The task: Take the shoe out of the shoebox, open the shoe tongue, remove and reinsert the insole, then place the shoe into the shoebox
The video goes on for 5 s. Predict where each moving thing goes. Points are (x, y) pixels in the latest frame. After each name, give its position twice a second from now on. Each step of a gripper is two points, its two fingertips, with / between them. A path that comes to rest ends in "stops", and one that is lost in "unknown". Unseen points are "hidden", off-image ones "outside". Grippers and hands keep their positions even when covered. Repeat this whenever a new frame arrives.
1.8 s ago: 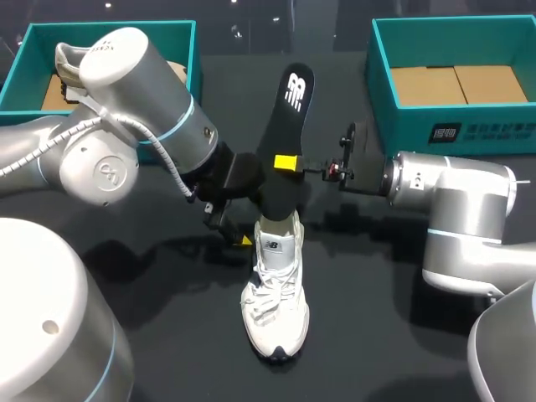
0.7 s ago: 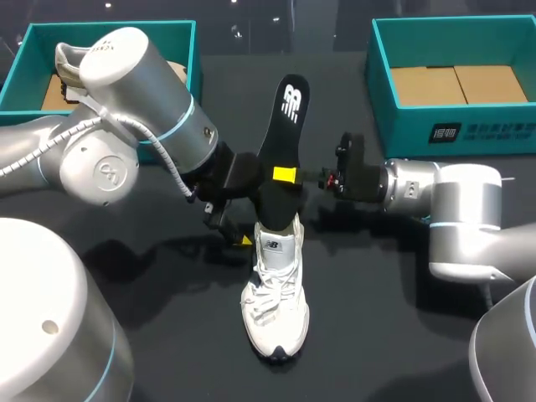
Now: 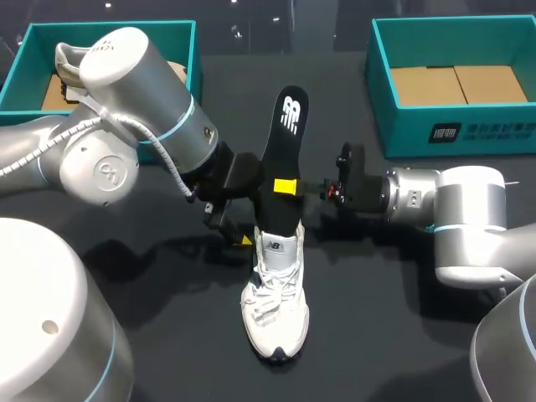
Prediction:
black insole: (282, 169) (281, 183) (281, 198) (281, 211) (280, 210) (280, 209) (280, 208) (280, 212) (279, 235) stops
robot's right gripper: (273, 187)/(273, 187) (272, 199)/(272, 199) (271, 215)/(271, 215) (273, 229)/(274, 229) (272, 228)/(272, 228) (274, 223)/(274, 223) (273, 209)/(273, 208) (271, 198)/(271, 198) (271, 226)/(271, 225) (270, 220)/(271, 218) (273, 200)/(274, 200)

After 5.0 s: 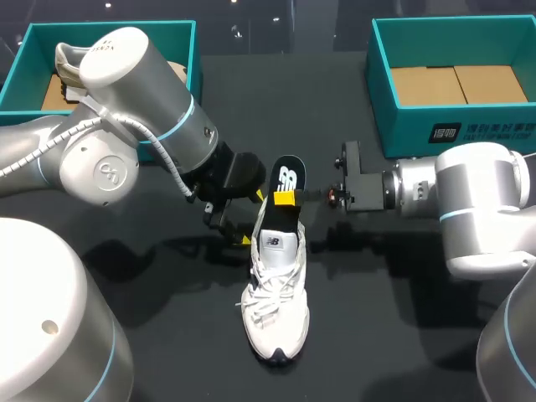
black insole: (280, 237) (279, 257) (278, 259) (277, 265) (277, 271) (277, 266) (276, 274) stops
robot's left gripper: (257, 206)/(247, 244) (257, 206)/(247, 244) (257, 206)/(247, 244) (257, 206)/(247, 244) (257, 206)/(247, 244) (257, 206)/(247, 244) (257, 206)/(247, 244) (257, 206)/(247, 244) (257, 206)/(247, 244) (257, 206)/(247, 244) (248, 203)/(237, 241)
robot's right gripper: (273, 200)/(274, 200) (273, 229)/(273, 229) (270, 208)/(272, 206) (269, 218)/(270, 218) (267, 216)/(268, 216) (274, 204)/(276, 204) (273, 227)/(273, 227) (268, 214)/(272, 214) (274, 217)/(275, 217) (270, 224)/(271, 224) (276, 215)/(283, 215)

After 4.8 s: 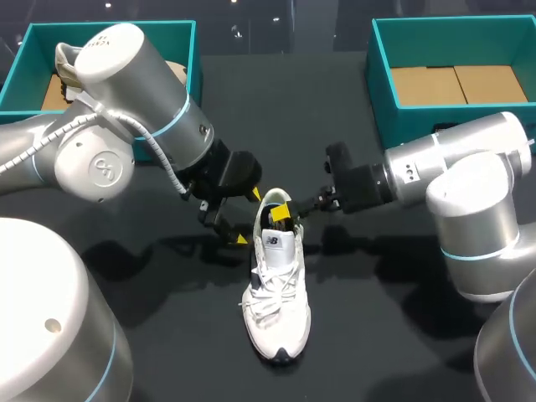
robot's left gripper: (254, 205)/(243, 243) (242, 202)/(229, 240) (222, 190)/(203, 228) (192, 174)/(165, 207) (164, 157)/(130, 185) (151, 148)/(112, 173) (136, 127)/(93, 148) (129, 121)/(85, 141) stops
robot's right gripper: (271, 218)/(277, 218) (285, 213)/(294, 213) (309, 199)/(319, 200) (320, 186)/(331, 188) (310, 189)/(310, 189) (297, 194)/(298, 194) (274, 215)/(274, 215) (272, 211)/(272, 211) (269, 214)/(269, 214) (272, 219)/(272, 219) (286, 217)/(286, 217)

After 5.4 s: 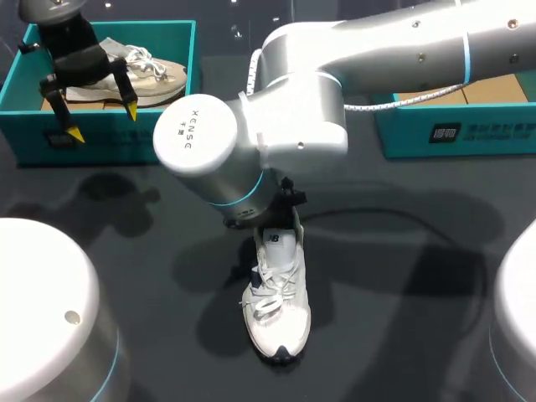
robot's right gripper: (279, 229)/(279, 229) (278, 216)/(278, 216) (276, 224)/(276, 224) (278, 249)/(278, 249) (270, 238)/(270, 238) (275, 243)/(275, 243) (275, 261)/(275, 261) (272, 223)/(272, 223) (278, 217)/(278, 216) (276, 233)/(276, 232) (276, 248)/(276, 248)

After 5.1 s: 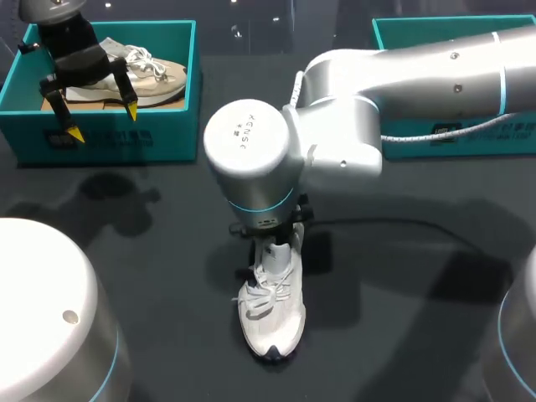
robot's right gripper: (276, 244)/(276, 244) (273, 215)/(273, 215) (277, 225)/(277, 225) (274, 243)/(274, 243) (273, 223)/(273, 223) (278, 222)/(278, 222) (270, 244)/(270, 244) (267, 226)/(268, 226) (270, 231)/(270, 231) (267, 230)/(281, 230) (257, 234)/(288, 233)

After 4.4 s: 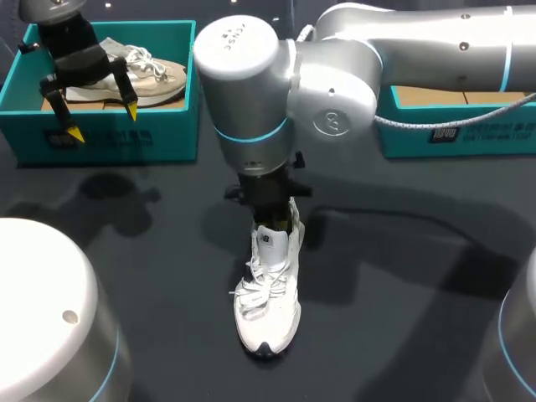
robot's right gripper: (269, 228)/(277, 228) (260, 234)/(287, 233) (249, 238)/(287, 237) (255, 242)/(280, 241) (249, 249)/(287, 246) (246, 258)/(286, 253) (246, 281)/(285, 273) (256, 263)/(276, 259) (261, 249)/(279, 249) (257, 236)/(276, 235) (255, 237)/(274, 236)

